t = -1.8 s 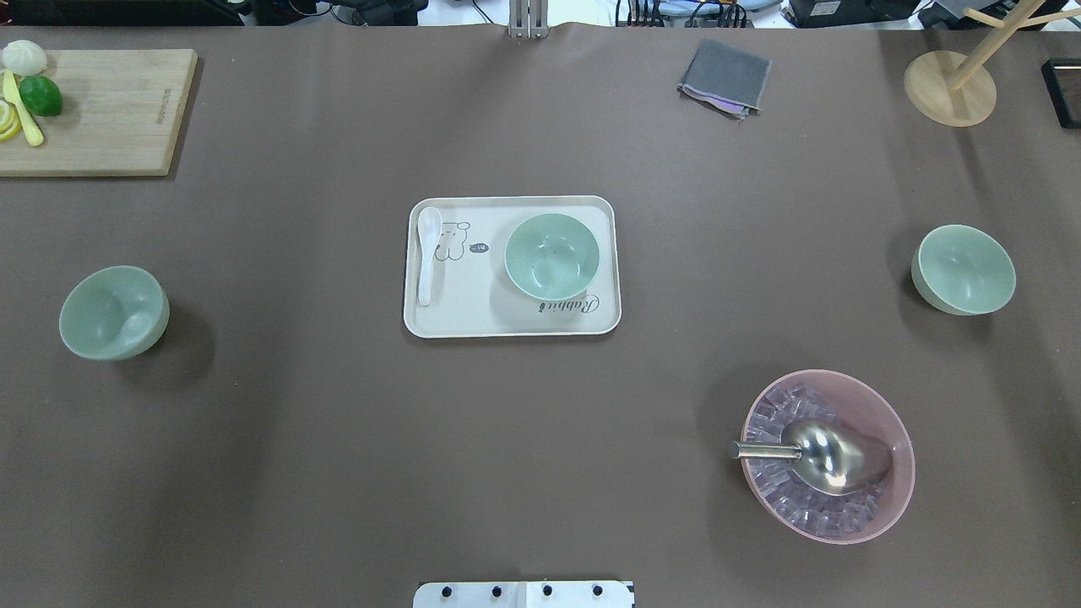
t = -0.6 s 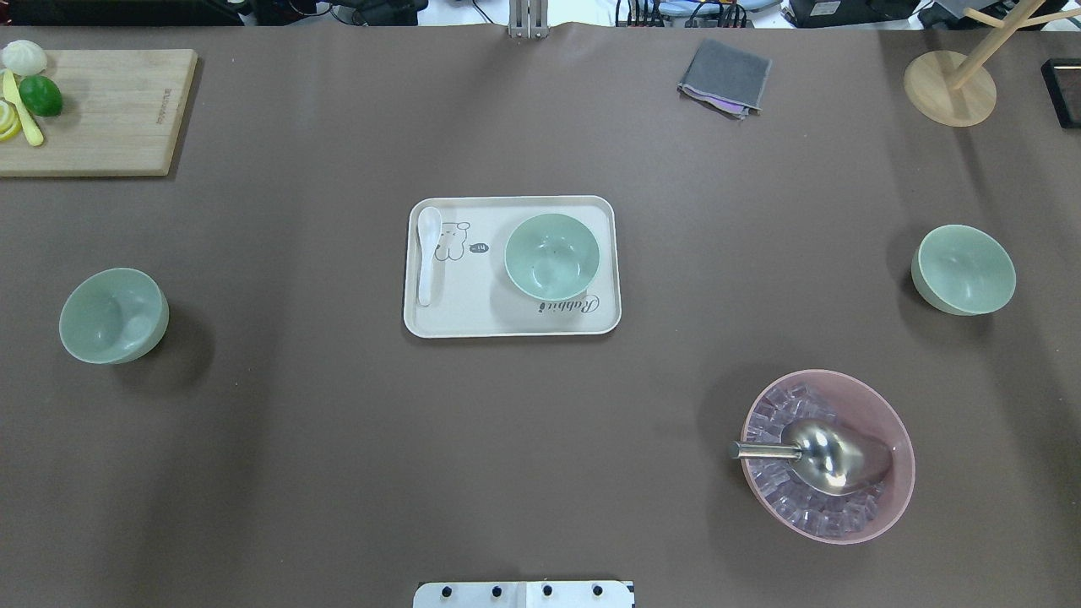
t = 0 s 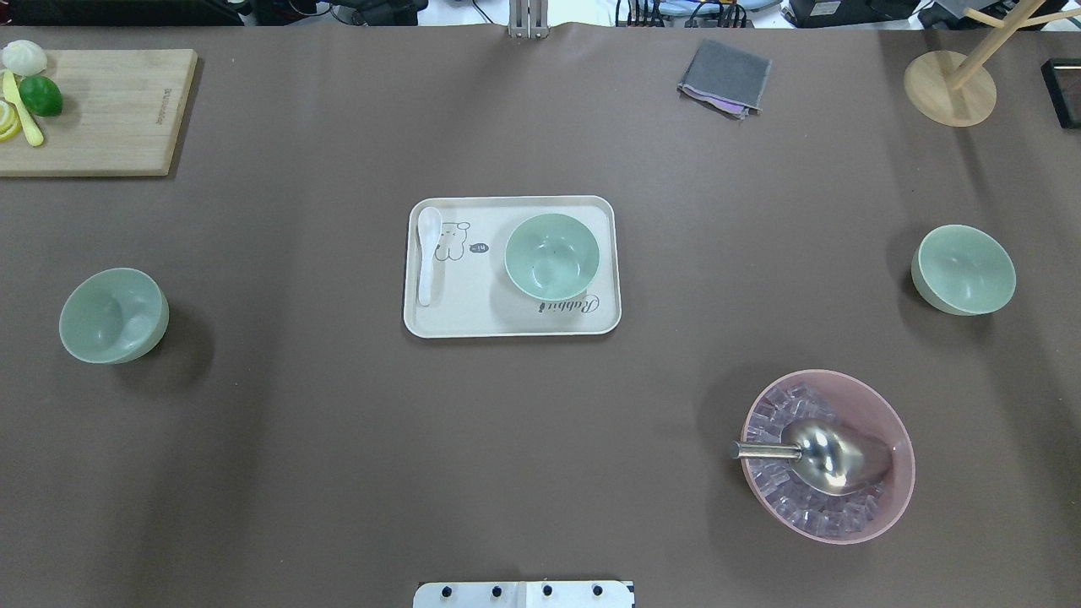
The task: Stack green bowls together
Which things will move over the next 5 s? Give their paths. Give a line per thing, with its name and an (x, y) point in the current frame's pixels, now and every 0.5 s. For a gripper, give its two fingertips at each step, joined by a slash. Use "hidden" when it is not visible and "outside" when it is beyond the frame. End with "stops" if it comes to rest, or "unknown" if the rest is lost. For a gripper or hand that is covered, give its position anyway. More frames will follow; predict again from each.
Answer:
light green bowl: (963, 270) (963, 270) (963, 270) (963, 270) (963, 270) (950, 261) (873, 253) (766, 249) (659, 244) (600, 255) (562, 264)
robot's left gripper: outside outside outside outside outside outside outside outside/(22, 323) (25, 332)/(70, 327) (47, 326)/(83, 322) (78, 321)/(80, 321)
robot's right gripper: outside outside outside (1000, 261)/(1055, 253) (973, 254)/(1024, 248) (986, 259)/(993, 258) (940, 242)/(943, 241) (798, 247)/(801, 248) (700, 257)/(703, 258) (642, 273)/(645, 274) (606, 284)/(609, 285)

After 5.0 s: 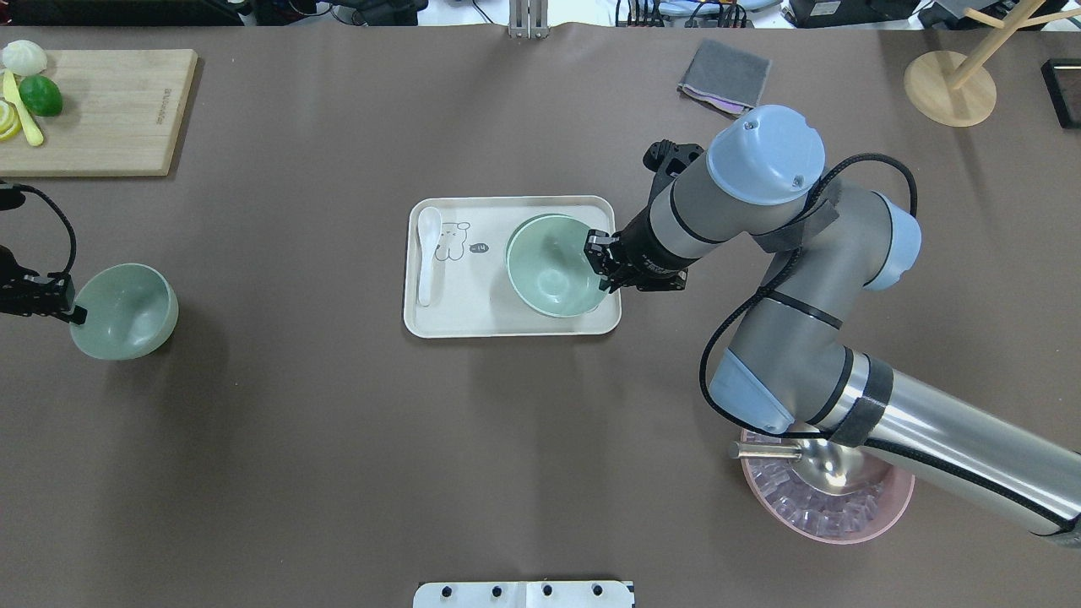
light green bowl: (559, 265) (558, 244) (549, 229) (557, 253) stops
light green bowl: (123, 311) (132, 304) (136, 303) (260, 268) (450, 245) (554, 249) (576, 243) (564, 222) (558, 243) stops
robot's left gripper: (79, 320)/(82, 319) (88, 313)/(90, 313) (92, 313)/(94, 312) (201, 290)/(204, 289) (406, 273)/(408, 272) (512, 274)/(515, 273) (529, 269)/(531, 267) (516, 247)/(518, 245) (500, 248)/(524, 234) (362, 255)/(423, 227) (101, 259)/(173, 262)
robot's right gripper: (605, 283)/(608, 284) (602, 262)/(605, 263) (591, 250)/(595, 252) (627, 221)/(670, 247) (802, 194)/(860, 225) (929, 220)/(986, 240) (950, 221)/(1007, 242) (952, 223)/(1009, 243) (953, 220)/(1010, 241) (967, 218)/(1024, 237) (1055, 239)/outside

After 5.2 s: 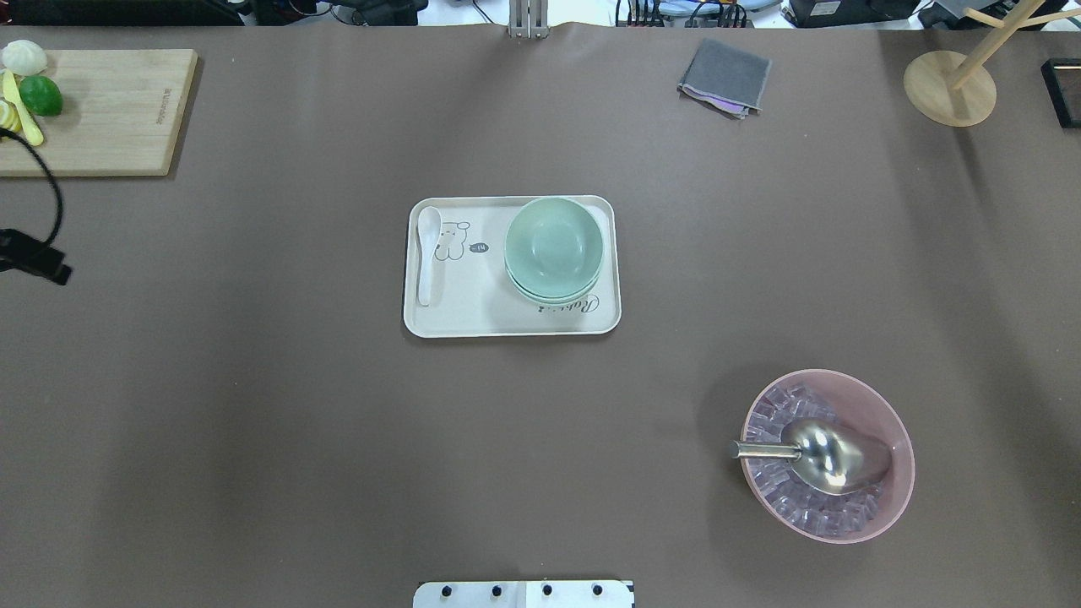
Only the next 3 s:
robot's left gripper: outside/(57, 280) outside outside stops

